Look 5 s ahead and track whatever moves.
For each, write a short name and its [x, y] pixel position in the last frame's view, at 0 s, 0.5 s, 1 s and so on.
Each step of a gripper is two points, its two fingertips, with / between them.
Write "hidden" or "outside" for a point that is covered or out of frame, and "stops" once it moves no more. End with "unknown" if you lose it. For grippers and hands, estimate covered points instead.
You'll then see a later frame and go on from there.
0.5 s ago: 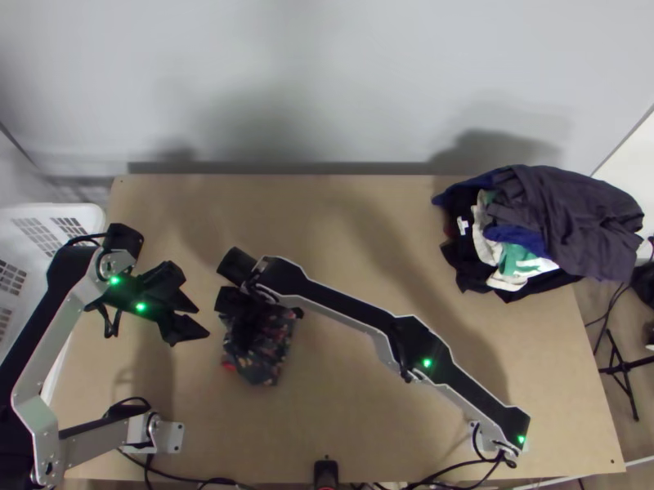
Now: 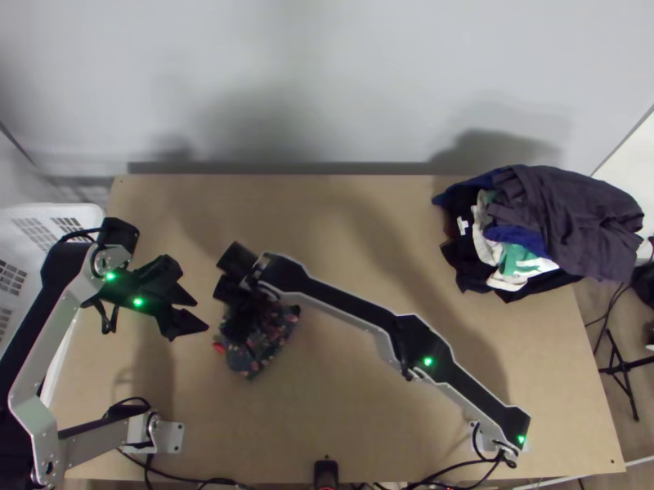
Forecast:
dark floral garment: [255, 335] [254, 334] [252, 332] [248, 334] [238, 339] [237, 332] [249, 308] [268, 285] [335, 241] [409, 197] [483, 173]
robot's left gripper: [195, 306]/[208, 331] [197, 304]/[210, 330] [200, 315]/[212, 341] [199, 316]/[211, 341] [198, 315]/[210, 340] [194, 317]/[206, 342] [188, 318]/[201, 343] [193, 317]/[205, 342] stops
robot's right gripper: [224, 337]/[235, 312] [251, 320]/[269, 292] [289, 302]/[308, 291] [278, 319]/[295, 311] [263, 328]/[278, 319] [257, 340]/[262, 337] [247, 324]/[247, 323] [270, 275]/[271, 274] [340, 226]/[341, 225] [417, 182]/[418, 181] [505, 148]/[506, 148]

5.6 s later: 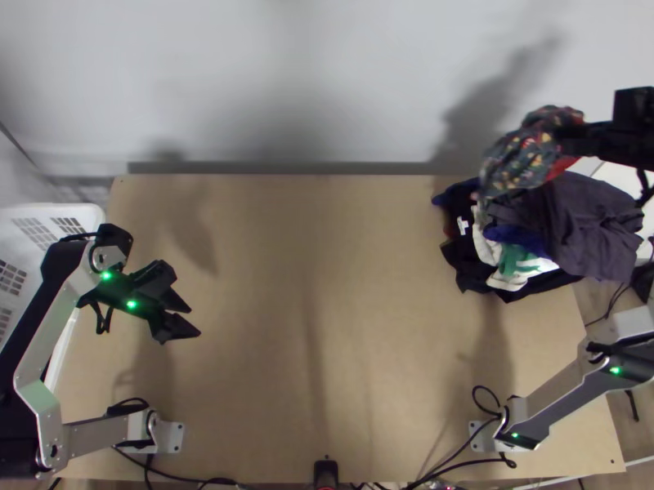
dark floral garment: [528, 153] [542, 187] [542, 200] [542, 197] [545, 201] stops
robot's left gripper: [190, 313]/[200, 338] [194, 316]/[203, 340] [195, 316]/[205, 340] [193, 318]/[203, 342] [192, 318]/[203, 343] [151, 271]/[185, 291] [124, 289]/[167, 303] [131, 298]/[171, 313] [136, 303]/[174, 316] [143, 305]/[180, 320] [160, 326]/[188, 349]
robot's right gripper: [550, 130]/[552, 130] [583, 199]/[585, 199] [578, 233]/[583, 234] [570, 202]/[607, 204] [566, 208]/[607, 210] [545, 239]/[599, 243] [538, 278]/[592, 285] [522, 293]/[573, 298] [504, 298]/[552, 299] stops

